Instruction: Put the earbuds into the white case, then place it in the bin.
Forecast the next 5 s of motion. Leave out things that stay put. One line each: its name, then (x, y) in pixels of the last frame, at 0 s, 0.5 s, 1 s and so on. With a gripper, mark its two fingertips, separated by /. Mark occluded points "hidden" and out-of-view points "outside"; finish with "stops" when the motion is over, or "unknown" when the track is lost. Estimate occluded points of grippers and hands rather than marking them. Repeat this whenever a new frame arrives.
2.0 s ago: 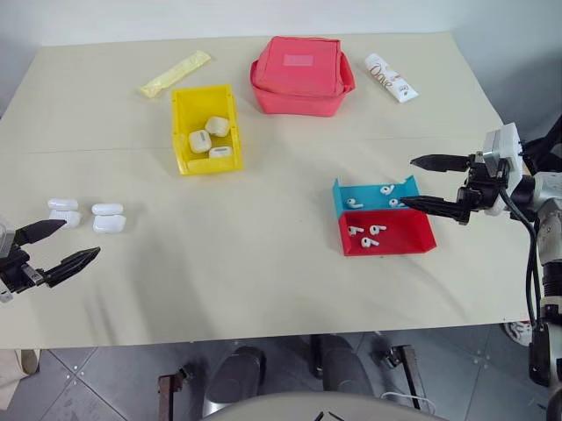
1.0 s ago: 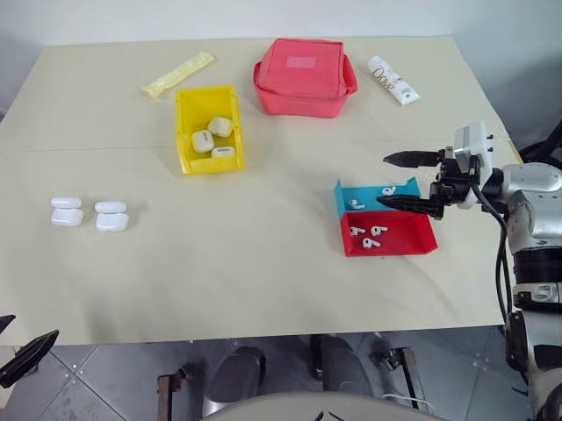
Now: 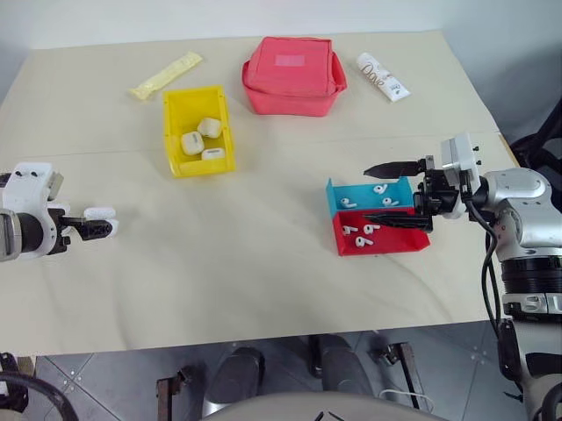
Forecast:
white earbud charging case: (101, 223) (101, 222) (104, 217) (105, 217) (112, 213) (113, 213) (132, 209) (217, 199) (279, 217) (290, 222) (287, 225)
white earbud: (363, 242) (364, 242) (367, 242) (367, 242) (371, 243) (371, 243) (372, 243) stops
white earbud: (347, 203) (348, 203) (351, 203) (351, 203) (357, 204) (357, 204) (358, 204) stops
left gripper: (93, 225)/(112, 228) (97, 225)/(117, 235) (102, 216)/(121, 228) (107, 209)/(126, 225) (117, 203)/(135, 218) (117, 203)/(135, 217) (133, 202)/(152, 217) (207, 191)/(234, 218) (271, 203)/(292, 238) (283, 207)/(302, 244) (280, 210)/(299, 246)
right gripper: (364, 173)/(362, 216) (363, 179)/(363, 222) (363, 180)/(363, 223) (364, 180)/(364, 223) (365, 175)/(364, 218) (366, 177)/(364, 219) (372, 178)/(368, 221) (389, 185)/(374, 228) (428, 217)/(401, 253) (442, 237)/(417, 268) (436, 250)/(419, 275)

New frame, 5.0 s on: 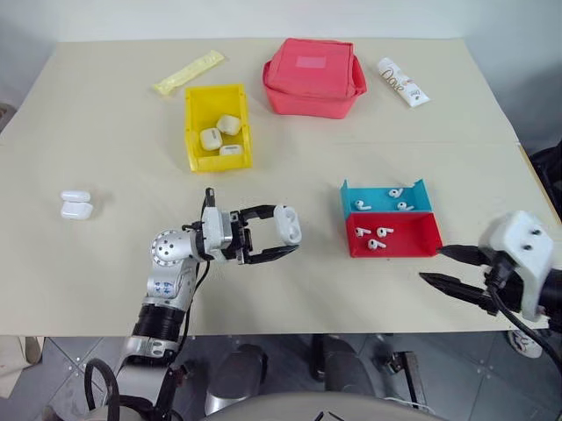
white earbud charging case: (287, 225) (282, 232) (282, 234) (281, 235) (281, 234) (282, 233) (283, 233) (294, 225) (307, 226) (306, 225) (314, 223)
white earbud: (376, 245) (378, 246) (378, 246) (378, 246) (378, 246) (375, 247) (369, 250) (363, 203) (321, 206) (311, 206) (319, 206)
left gripper: (280, 210)/(299, 246) (275, 217)/(294, 253) (274, 218)/(295, 254) (273, 219)/(294, 255) (273, 218)/(295, 254) (274, 218)/(295, 253) (275, 218)/(296, 253) (286, 211)/(307, 248) (301, 208)/(320, 253) (302, 206)/(319, 253) (309, 205)/(326, 251)
right gripper: (436, 250)/(419, 275) (400, 236)/(392, 256) (384, 232)/(378, 251) (377, 235)/(373, 254) (377, 238)/(372, 255) (373, 241)/(369, 256) (367, 245)/(364, 256) (361, 194)/(355, 210) (319, 197)/(314, 215) (309, 196)/(305, 214) (316, 196)/(313, 214)

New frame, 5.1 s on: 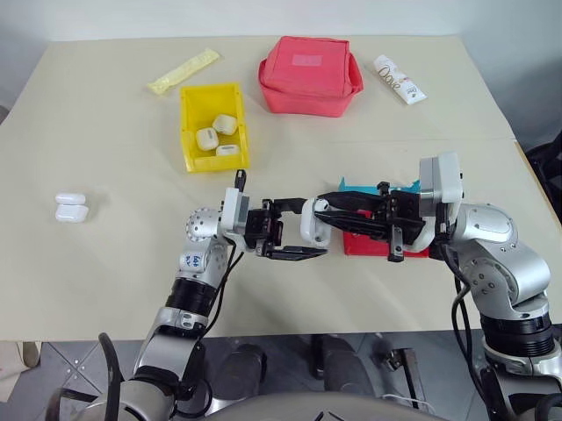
white earbud charging case: (315, 223) (318, 226) (318, 228) (321, 225) (317, 221) (314, 217) (308, 212) (287, 208) (274, 207) (271, 203) (267, 208)
white earbud: (321, 206) (323, 210) (323, 212) (326, 211) (323, 209) (320, 206) (314, 203) (293, 199) (279, 198) (276, 194) (271, 198)
left gripper: (310, 204)/(328, 251) (313, 207)/(329, 254) (314, 209)/(329, 254) (316, 208)/(331, 253) (312, 204)/(326, 249) (307, 201)/(322, 245) (300, 198)/(315, 241) (279, 196)/(300, 233) (265, 196)/(288, 231) (262, 193)/(286, 227) (257, 198)/(284, 230)
right gripper: (318, 196)/(314, 214) (320, 201)/(317, 218) (320, 203)/(317, 220) (322, 203)/(320, 219) (320, 197)/(317, 227) (317, 191)/(314, 235) (332, 186)/(325, 239) (416, 182)/(392, 225) (436, 195)/(410, 227) (424, 181)/(401, 206) (400, 185)/(388, 202)

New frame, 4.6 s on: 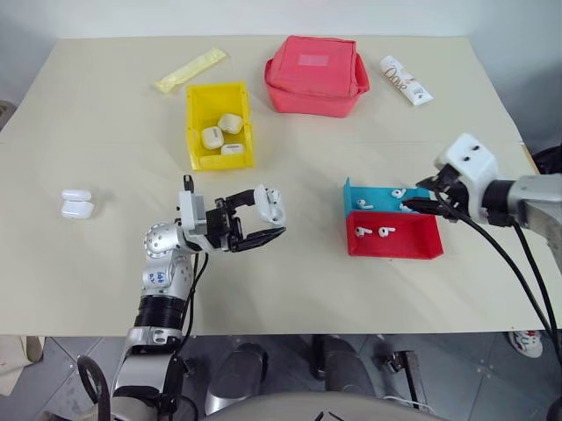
white earbud charging case: (270, 206) (267, 208) (264, 211) (262, 212) (261, 210) (263, 210) (266, 209) (273, 206) (288, 200) (301, 196) (302, 200)
white earbud: (274, 196) (270, 199) (266, 201) (263, 202) (263, 201) (265, 200) (269, 199) (277, 197) (293, 191) (307, 186) (308, 191)
white earbud: (364, 205) (361, 204) (359, 203) (356, 202) (353, 202) (351, 192) (348, 180) (349, 173) (327, 183) (309, 194) (307, 203)
left gripper: (260, 196)/(285, 229) (256, 198)/(283, 230) (253, 201)/(281, 232) (250, 202)/(279, 233) (250, 201)/(279, 232) (253, 200)/(281, 231) (256, 200)/(284, 230) (263, 198)/(290, 228) (280, 190)/(303, 225) (293, 184)/(315, 222) (295, 189)/(314, 227)
right gripper: (416, 184)/(402, 203) (396, 185)/(384, 202) (375, 186)/(366, 201) (358, 188)/(351, 201) (355, 194)/(350, 203) (351, 186)/(347, 195) (349, 174)/(343, 184) (349, 168)/(342, 179) (330, 179)/(321, 190) (314, 190)/(303, 201) (311, 199)/(300, 210)

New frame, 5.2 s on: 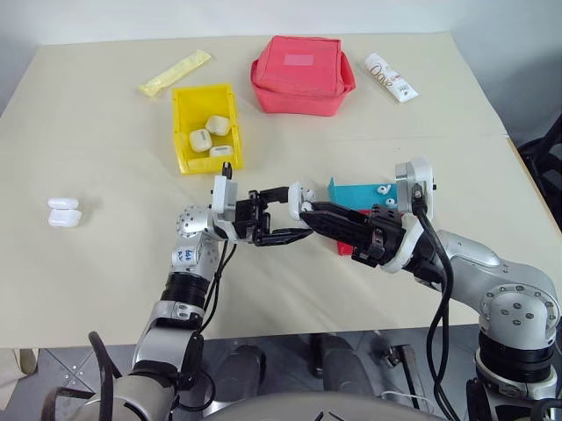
left gripper: (295, 193)/(313, 231) (296, 193)/(314, 230) (295, 192)/(314, 227) (292, 194)/(312, 228) (291, 196)/(310, 232) (291, 196)/(310, 232) (291, 196)/(310, 232) (292, 193)/(312, 232) (289, 184)/(306, 224) (300, 182)/(305, 218) (299, 186)/(306, 224)
right gripper: (310, 203)/(299, 214) (311, 204)/(300, 216) (311, 202)/(300, 213) (309, 203)/(299, 214) (306, 206)/(297, 219) (306, 206)/(297, 219) (301, 204)/(295, 221) (317, 204)/(308, 220) (338, 205)/(328, 219) (338, 163)/(329, 176) (288, 184)/(285, 189)

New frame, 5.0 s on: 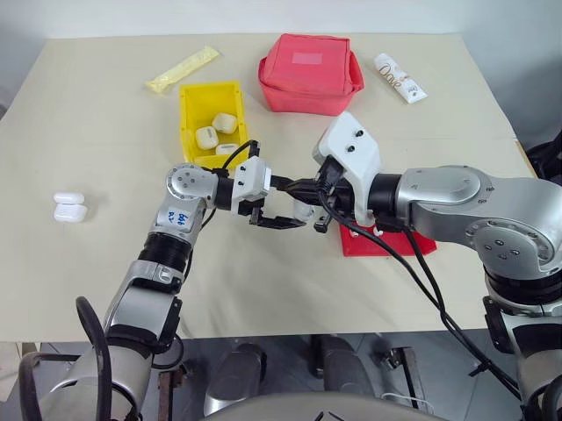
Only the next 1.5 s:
white earbud charging case: (304, 201) (289, 185) (244, 144) (203, 100)
left gripper: (299, 186)/(306, 224) (286, 171)/(292, 206) (237, 136)/(255, 164) (192, 99)/(219, 114)
right gripper: (288, 184)/(285, 189) (351, 196)/(347, 202) (421, 201)/(412, 221) (432, 194)/(417, 229)

